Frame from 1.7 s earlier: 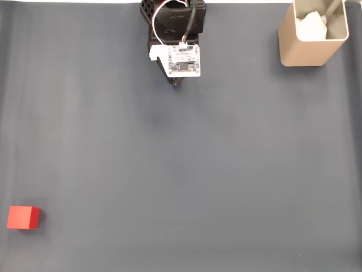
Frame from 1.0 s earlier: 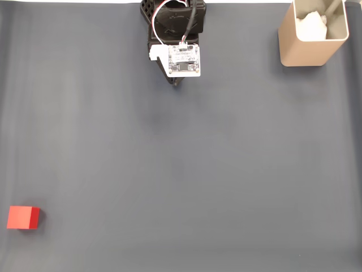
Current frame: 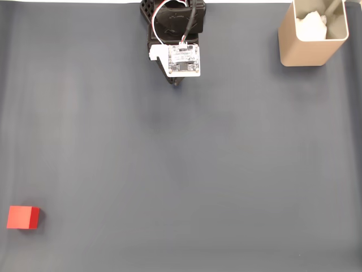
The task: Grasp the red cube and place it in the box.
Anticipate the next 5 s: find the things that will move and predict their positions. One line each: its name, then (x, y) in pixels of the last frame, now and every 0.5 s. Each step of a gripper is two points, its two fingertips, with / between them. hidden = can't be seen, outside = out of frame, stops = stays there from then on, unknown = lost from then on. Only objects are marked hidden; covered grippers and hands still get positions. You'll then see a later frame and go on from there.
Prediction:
black gripper: (171, 83)/(176, 85) (171, 83)/(176, 85) (171, 83)/(176, 85) (171, 83)/(176, 85) (171, 83)/(176, 85) (171, 83)/(176, 85) (171, 83)/(176, 85) (172, 83)/(176, 85) (173, 83)/(177, 85) (175, 107)/(180, 108) (180, 116)/(186, 116)

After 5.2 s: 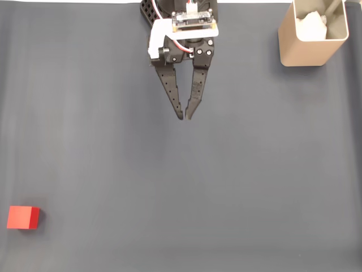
black gripper: (182, 119)/(188, 119) (152, 136)/(159, 136) (95, 147)/(102, 150) (36, 160)/(43, 166) (0, 175)/(6, 182) outside outside outside (3, 205)/(55, 224) (1, 205)/(48, 226) (0, 205)/(42, 228)

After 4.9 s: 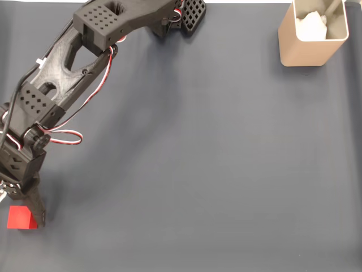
red cube: (23, 218) (23, 218) (23, 218) (14, 216) (8, 213) (4, 211) (8, 210) (20, 204) (42, 189) (65, 173) (126, 147)
black gripper: (0, 205)/(42, 227) (0, 207)/(43, 229) (0, 207)/(40, 228) (0, 207)/(29, 226) (0, 207)/(20, 223) (0, 207)/(14, 221) (1, 206)/(19, 220) (10, 200)/(32, 214) (32, 186)/(57, 198) (53, 171)/(81, 182) (113, 148)/(142, 150)

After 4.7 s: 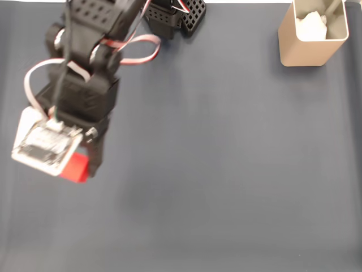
red cube: (74, 167) (161, 133) (247, 99) (296, 48) (317, 11) (321, 1) (328, 3) (337, 2) (339, 1) (341, 1) (306, 31)
black gripper: (62, 165)/(90, 176) (146, 136)/(176, 132) (230, 107)/(262, 88) (282, 60)/(303, 36) (309, 23)/(321, 2) (318, 6)/(325, 0) (323, 14)/(330, 0) (334, 11)/(339, 0) (336, 9)/(342, 0) stops

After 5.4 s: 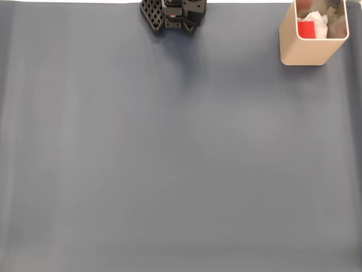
black gripper: (336, 8)/(342, 0) (336, 7)/(342, 0) (334, 7)/(340, 0) (324, 39)/(331, 32) (290, 77)/(298, 72) (220, 116)/(230, 114) (165, 116)/(173, 117) (164, 103)/(171, 104) (169, 94)/(175, 95) (175, 86)/(180, 87) (174, 84)/(179, 86)

